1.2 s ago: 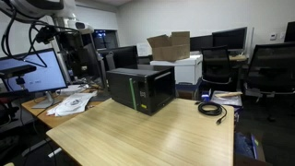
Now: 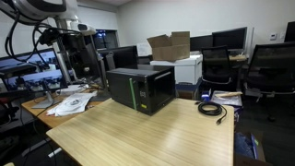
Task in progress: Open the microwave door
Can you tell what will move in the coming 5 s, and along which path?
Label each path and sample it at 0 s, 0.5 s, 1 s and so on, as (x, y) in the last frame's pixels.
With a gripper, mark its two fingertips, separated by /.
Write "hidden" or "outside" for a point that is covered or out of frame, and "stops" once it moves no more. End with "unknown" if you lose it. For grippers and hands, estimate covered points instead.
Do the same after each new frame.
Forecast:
black microwave door: (122, 90) (122, 90) (122, 90) (122, 90) (122, 90) (122, 90) (122, 90) (122, 90) (121, 92) (115, 94) (103, 97)
black robot gripper: (92, 65)/(78, 68) (104, 72)/(91, 74) (116, 78)/(104, 81) (125, 82)/(113, 85) (131, 84)/(119, 86) (132, 85)/(123, 87) (133, 85)/(126, 86) (133, 85)/(129, 86) (128, 88)/(126, 89) (113, 94)/(110, 95) (91, 92)/(82, 93)

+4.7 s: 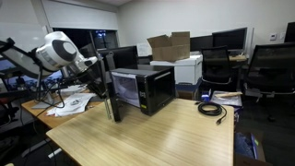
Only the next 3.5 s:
black microwave door: (112, 95) (100, 98) (101, 98) (101, 98) (95, 98) (90, 98) (87, 97) (87, 97)
black robot gripper: (107, 97)/(104, 98) (85, 88)/(74, 90) (95, 73)/(83, 75) (113, 82)/(103, 83) (98, 82)/(91, 84) (84, 83)/(79, 84) (77, 82)/(73, 83) (81, 80)/(78, 81)

